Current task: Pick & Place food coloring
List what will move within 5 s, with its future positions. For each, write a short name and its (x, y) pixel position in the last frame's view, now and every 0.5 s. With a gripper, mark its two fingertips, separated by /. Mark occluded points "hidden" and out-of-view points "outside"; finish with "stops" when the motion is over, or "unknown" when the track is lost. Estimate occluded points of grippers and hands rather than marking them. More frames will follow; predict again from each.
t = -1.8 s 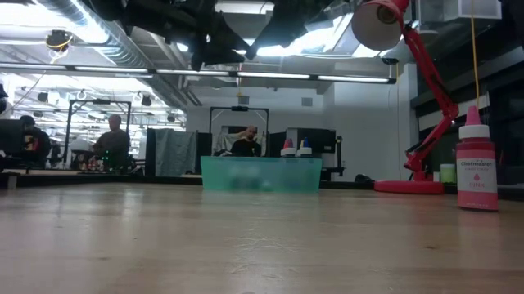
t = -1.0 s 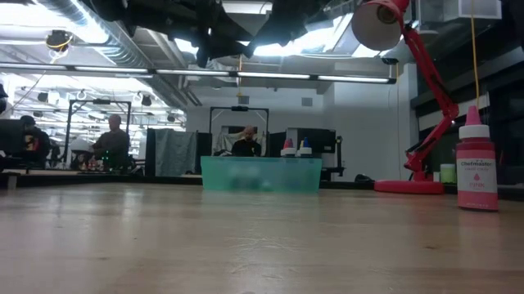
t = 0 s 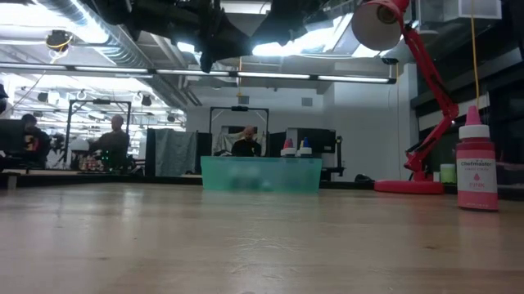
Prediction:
robot's left gripper: (255, 52)/(256, 47) (255, 45)/(257, 41) outside outside outside outside outside outside outside outside outside
robot's right gripper: (255, 39)/(254, 43) (254, 25)/(253, 30) (260, 26)/(260, 29) outside outside/(247, 4) outside/(246, 4) outside outside outside outside outside

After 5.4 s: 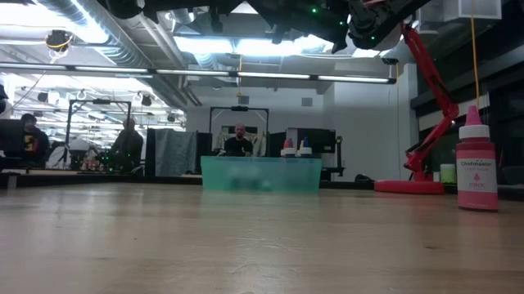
pink food coloring bottle: (477, 163) (477, 163) (477, 163) (477, 163) (477, 163) (477, 163) (477, 163) (477, 163) (477, 163) (437, 142) (337, 98)
robot's left gripper: outside outside outside (263, 19)/(266, 7) (250, 40)/(251, 27) (198, 12)/outside (191, 41)/(192, 30) stops
robot's right gripper: outside outside (244, 2)/(243, 3) (241, 11)/(241, 13) (254, 38)/(253, 38) (315, 26)/(315, 26) (425, 62)/(425, 62) (441, 102)/(439, 117) (478, 142)/(479, 156) (457, 144)/(458, 152) (329, 71)/(334, 79)

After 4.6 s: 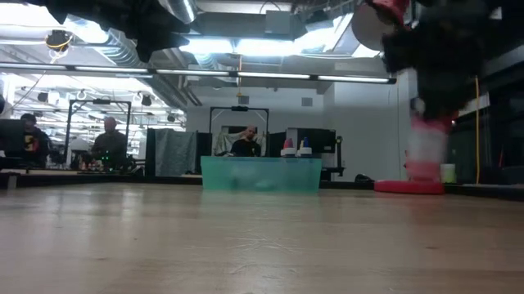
pink food coloring bottle: (429, 137) (314, 88) (287, 142) (294, 162) (295, 167) (289, 165) stops
robot's left gripper: (190, 44)/(191, 32) (190, 44)/(191, 33) (190, 44)/(191, 33) (190, 45)/(191, 34) (191, 44)/(192, 34) (192, 40)/(192, 29) outside (152, 23)/(151, 23) (144, 63)/(143, 62) stops
robot's right gripper: (430, 124)/(431, 134) (314, 75)/(319, 82) (286, 134)/(289, 136) (293, 150)/(296, 151) (292, 158)/(296, 160) (276, 135)/(282, 137) (257, 48)/(257, 48) outside outside outside (449, 57)/(449, 57)

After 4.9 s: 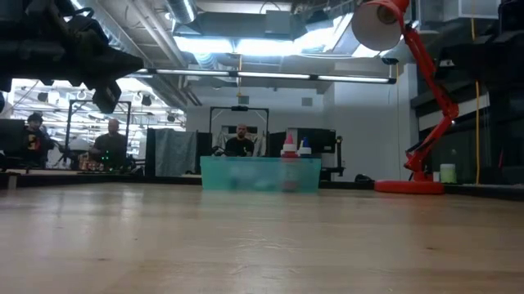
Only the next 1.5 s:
robot's right gripper: (453, 52)/(453, 52) (429, 90)/(426, 91) stops

